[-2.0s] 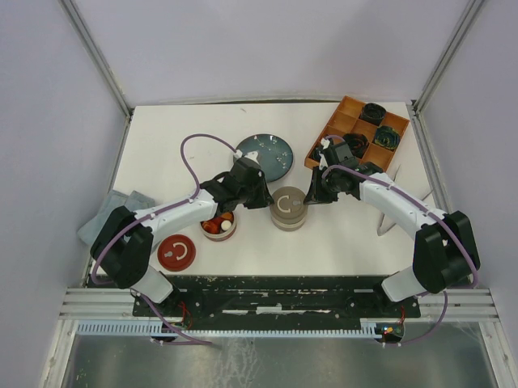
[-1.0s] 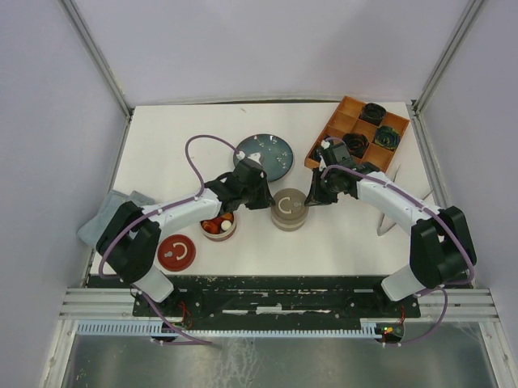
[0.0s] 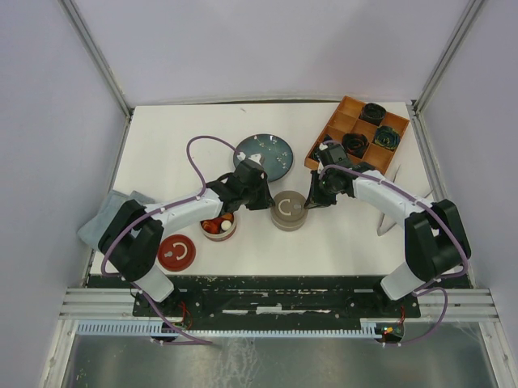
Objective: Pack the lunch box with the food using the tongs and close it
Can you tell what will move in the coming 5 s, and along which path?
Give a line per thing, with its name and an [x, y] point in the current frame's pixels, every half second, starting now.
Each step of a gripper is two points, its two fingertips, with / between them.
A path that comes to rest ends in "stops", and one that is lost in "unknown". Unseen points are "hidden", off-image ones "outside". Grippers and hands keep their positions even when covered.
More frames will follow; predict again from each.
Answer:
brown round lid: [289, 206] [288, 207] [287, 208] [287, 208] [287, 209] [287, 210] [288, 211] [289, 214] stops
robot's left gripper: [273, 204]/[275, 204] [272, 205]/[274, 205] [270, 205]/[272, 205] [270, 206]/[272, 206] [270, 206]/[272, 206] [270, 207]/[272, 207] [268, 209]/[273, 208] [270, 212]/[274, 211] [268, 217]/[275, 216] [264, 214]/[275, 213] [273, 215]/[278, 214]
robot's right gripper: [305, 206]/[307, 207] [305, 207]/[306, 207] [304, 207]/[306, 208] [304, 208]/[305, 208] [305, 209]/[306, 209] [304, 209]/[307, 210] [303, 210]/[307, 211] [304, 212]/[307, 213] [307, 218]/[312, 220] [307, 215]/[316, 216] [306, 217]/[309, 218]

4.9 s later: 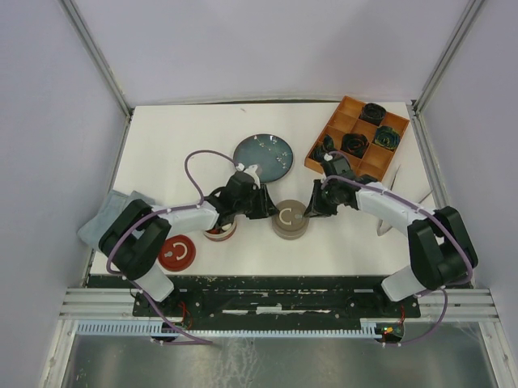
brown round lid: [291, 216] [290, 216] [288, 217] [302, 216] [315, 215] stops
brown round container: [291, 221] [290, 221] [288, 223] [302, 222] [314, 221] stops
robot's left gripper: [272, 215]/[278, 214] [265, 220]/[277, 219] [269, 225]/[277, 224] [285, 223]/[291, 222] [280, 214]/[296, 213] [232, 189]/[253, 184] [172, 219]/[194, 202] [152, 216]/[173, 196] [142, 216]/[163, 195] stops
robot's right gripper: [306, 217]/[309, 218] [304, 217]/[313, 220] [302, 223]/[307, 225] [320, 220]/[323, 221] [333, 211]/[345, 215] [315, 205]/[329, 208] [260, 228]/[273, 227] [203, 255]/[217, 252] [186, 255]/[199, 255] stops

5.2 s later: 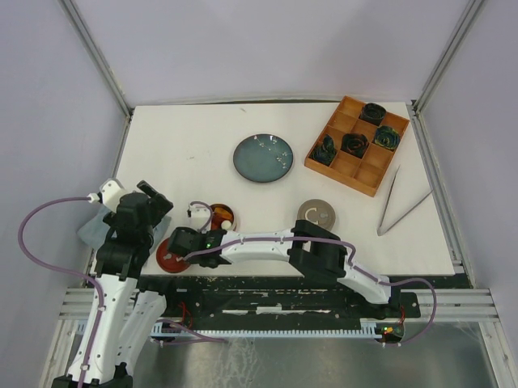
red round lid: [175, 255] [201, 263] [239, 252] [255, 239] [246, 220] [222, 217] [217, 217] stops
robot's left gripper: [140, 217]/[162, 196] [143, 216]/[165, 196] [158, 215]/[179, 197] [177, 217]/[199, 203] [181, 214]/[202, 199] [175, 211]/[195, 196] [182, 218]/[198, 205] [185, 221]/[198, 211] [193, 224]/[202, 216] stops
robot's right gripper: [190, 254]/[195, 253] [219, 253]/[219, 253] [255, 243]/[255, 243] [273, 231]/[273, 231] [260, 207]/[260, 207] [238, 210]/[238, 210] [234, 211]/[234, 211] stops

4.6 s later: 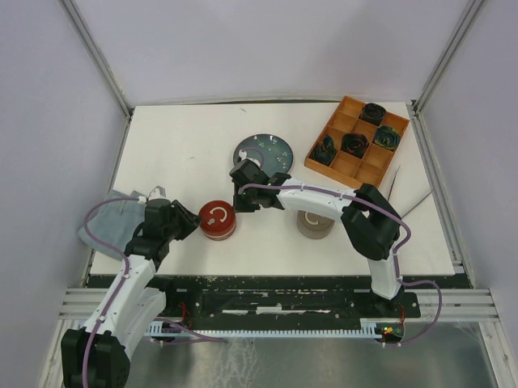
red round lid: [217, 217] [217, 217] [217, 217] [217, 217] [217, 217] [217, 217] [225, 218] [234, 220] stops
red-rimmed round food container: [219, 222] [219, 222] [219, 222] [219, 222] [218, 223] [219, 223] [227, 224] [235, 226] stops
robot's left gripper: [196, 223]/[201, 218] [197, 223]/[201, 220] [198, 223]/[201, 221] [199, 224]/[201, 222] [199, 224]/[201, 222] [198, 224]/[201, 222] [208, 224]/[209, 223] [217, 226]/[219, 225] stops
robot's right gripper: [234, 210]/[234, 210] [232, 212]/[235, 212] [231, 214]/[235, 214] [231, 214]/[235, 214] [231, 215]/[235, 215] [229, 214]/[236, 216] [239, 215]/[244, 216] [249, 217]/[252, 218] stops

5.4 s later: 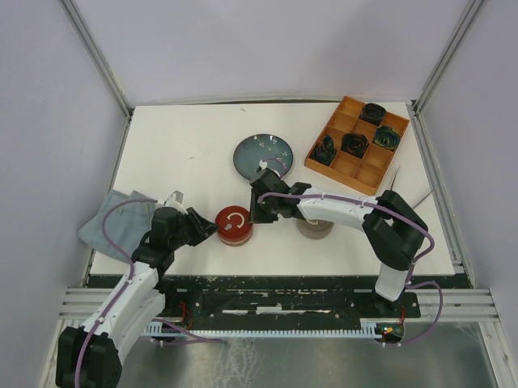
robot's right gripper: [248, 222]/[253, 222] [245, 224]/[252, 225] [247, 225]/[255, 226] [247, 225]/[256, 228] [246, 225]/[256, 228] [246, 226]/[254, 227] [251, 228]/[255, 229] [257, 228]/[259, 228] [251, 225]/[254, 225] stops

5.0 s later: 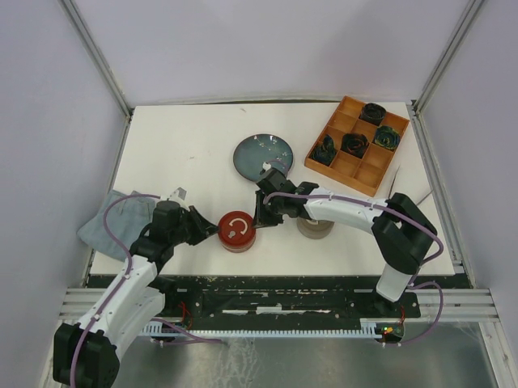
red round lid: [237, 228] [236, 228] [236, 229] [236, 229] [236, 229] [236, 230] [235, 229] [234, 225] [232, 220] stops
red-rimmed round food container: [237, 234] [237, 234] [237, 234] [237, 234] [237, 235] [236, 235] [236, 235] [234, 231] [233, 226] stops
robot's left gripper: [218, 230]/[219, 229] [217, 230]/[219, 229] [217, 231]/[219, 230] [215, 233]/[222, 229] [216, 235]/[222, 230] [218, 242]/[223, 237] [218, 242]/[224, 237] [217, 236]/[221, 232] [217, 237]/[224, 231] [219, 237]/[226, 231] [211, 233]/[225, 223]
robot's right gripper: [252, 226]/[255, 226] [250, 226]/[255, 226] [250, 228]/[256, 228] [249, 229]/[259, 229] [247, 233]/[258, 235] [246, 234]/[257, 236] [246, 235]/[257, 239] [243, 232]/[251, 236] [247, 230]/[250, 231] [245, 223]/[252, 226] [239, 223]/[252, 226]

